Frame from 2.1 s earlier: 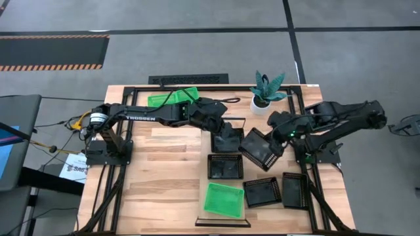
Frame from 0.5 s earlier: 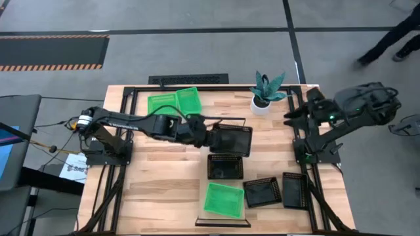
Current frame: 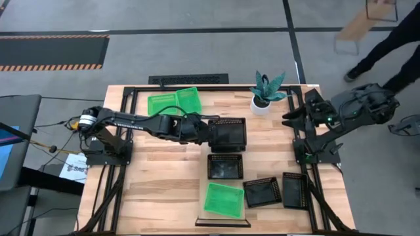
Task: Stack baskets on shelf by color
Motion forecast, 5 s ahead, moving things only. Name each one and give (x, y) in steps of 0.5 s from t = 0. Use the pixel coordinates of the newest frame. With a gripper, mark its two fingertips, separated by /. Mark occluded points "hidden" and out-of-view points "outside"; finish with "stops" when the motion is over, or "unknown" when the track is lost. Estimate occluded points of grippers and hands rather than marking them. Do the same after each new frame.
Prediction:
black plastic basket: (262, 192) (262, 192) (262, 192) (262, 192) (262, 192) (263, 192) (263, 192) (264, 190) (271, 176) (251, 157) (232, 156)
robot's left gripper: (211, 135)/(211, 135) (214, 138)/(214, 138) (212, 140)/(213, 140) (210, 139)/(214, 138) (209, 134)/(213, 135) (212, 140)/(218, 143) (212, 144)/(217, 147) (212, 144)/(218, 148) (223, 143)/(228, 146) (222, 144)/(227, 147) (216, 144)/(222, 148)
robot's right gripper: (282, 124)/(282, 118) (281, 124)/(282, 118) (281, 124)/(282, 118) (278, 128)/(279, 122) (274, 154)/(277, 148) (273, 184)/(272, 176) (270, 186)/(270, 179) (272, 184)/(272, 184) (288, 167)/(288, 167) (265, 150)/(265, 150) (247, 148)/(247, 148)

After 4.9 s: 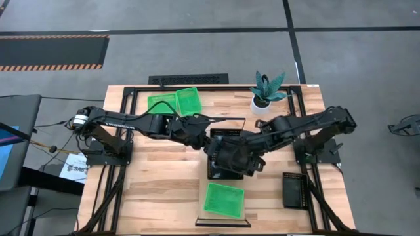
black plastic basket: (233, 155) (229, 159) (223, 165) (226, 166) stops
robot's left gripper: (217, 144)/(222, 147) (215, 148)/(216, 149) (209, 156)/(209, 156) (210, 157)/(210, 157) (210, 158)/(210, 158) (209, 160)/(209, 160) (211, 161)/(212, 161) (208, 158)/(214, 159) (204, 153)/(209, 155) (204, 151)/(208, 154) (204, 149)/(209, 152)
robot's right gripper: (250, 148)/(250, 148) (243, 148)/(243, 147) (266, 156)/(268, 147) (271, 150)/(273, 142) (268, 154)/(270, 147) (270, 161)/(272, 154) (272, 167)/(276, 159) (266, 172)/(269, 165) (273, 184)/(279, 178) (287, 205)/(293, 200) (282, 209)/(289, 204)

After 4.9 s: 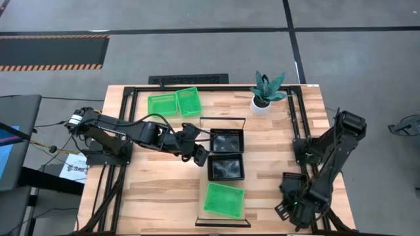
black plastic basket: (295, 191) (290, 179) (284, 168) (263, 155) (251, 145) (249, 145) (248, 147) (244, 147) (241, 149) (233, 149) (222, 143)
robot's left gripper: (204, 149)/(209, 152) (204, 149)/(209, 152) (208, 150)/(213, 152) (215, 141)/(219, 142) (222, 140)/(226, 142) (223, 140)/(230, 142) (222, 140)/(228, 143) (221, 143)/(228, 145) (221, 144)/(223, 145) (215, 145)/(215, 145) (205, 136)/(205, 136)
robot's right gripper: (285, 208)/(291, 204) (284, 207)/(287, 205) (288, 189)/(288, 189) (262, 167)/(262, 167) (252, 160)/(252, 160) (249, 162)/(249, 162) (251, 165)/(251, 165) (245, 163)/(245, 163) (244, 165)/(244, 164) (239, 168)/(240, 158) (249, 178)/(251, 169)

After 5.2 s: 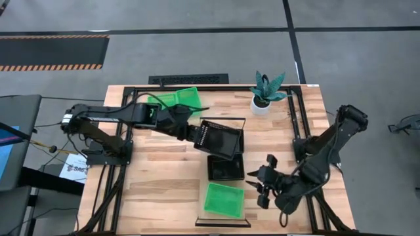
black plastic basket: (218, 140) (217, 143) (217, 146) (219, 153) (223, 164) (223, 167) stops
robot's left gripper: (201, 136)/(201, 136) (200, 141)/(200, 141) (197, 145)/(198, 145) (201, 154)/(201, 154) (206, 166)/(206, 166) (208, 168)/(208, 168) (206, 167)/(207, 167) (207, 165)/(211, 164) (175, 114)/(180, 116) (163, 102)/(167, 108) (168, 110)/(171, 116)
robot's right gripper: (244, 180)/(246, 173) (241, 176)/(243, 171) (242, 177)/(243, 172) (244, 172)/(245, 167) (244, 172)/(246, 167) (246, 175)/(247, 170) (246, 175)/(247, 170) (246, 175)/(247, 170) (247, 173)/(248, 169) stops

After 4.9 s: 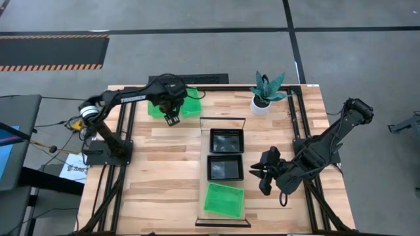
green plastic basket: (163, 105) (163, 106) (151, 110) (167, 128) (202, 158) (221, 186) (223, 185) (219, 185) (215, 185) stops
green plastic basket: (224, 200) (224, 200) (224, 200) (224, 200) (224, 200) (224, 200) (219, 192) (216, 190) (213, 188) stops
robot's left gripper: (168, 109)/(171, 116) (165, 112)/(167, 115) (155, 116)/(155, 116) (167, 132)/(167, 132) (201, 169)/(201, 169) (215, 196)/(215, 196) (218, 195)/(218, 195) (218, 193)/(218, 196) (207, 192)/(207, 194) (195, 184)/(195, 184) (193, 175)/(193, 175)
robot's right gripper: (249, 172)/(250, 167) (250, 172)/(252, 167) (249, 170)/(251, 165) (247, 172)/(249, 167) (246, 173)/(248, 168) (246, 173)/(248, 168) (247, 175)/(249, 171) (251, 183)/(252, 177) (253, 185)/(254, 180) (248, 185)/(248, 180) (229, 196)/(229, 191)

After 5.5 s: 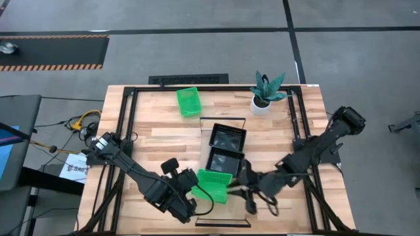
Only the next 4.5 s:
green plastic basket: (212, 185) (211, 186) (211, 186) (212, 187) (218, 190) (225, 193) (227, 194) (227, 197) stops
green plastic basket: (211, 187) (211, 187) (211, 187) (212, 187) (218, 190) (225, 193) (227, 195) stops
robot's left gripper: (189, 179)/(189, 179) (184, 183)/(184, 183) (188, 173)/(188, 173) (184, 172)/(184, 172) (201, 190)/(201, 190) (200, 191)/(200, 191) (186, 167)/(186, 167) (179, 156)/(179, 156) (179, 116)/(180, 118) (183, 103)/(183, 108)
robot's right gripper: (226, 193)/(226, 186) (226, 198)/(226, 191) (247, 148)/(249, 145) (250, 149)/(252, 147) (252, 153)/(254, 150) (253, 129)/(256, 127) (228, 145)/(229, 144) (222, 154)/(222, 153) (227, 148)/(228, 147) (245, 151)/(245, 150)

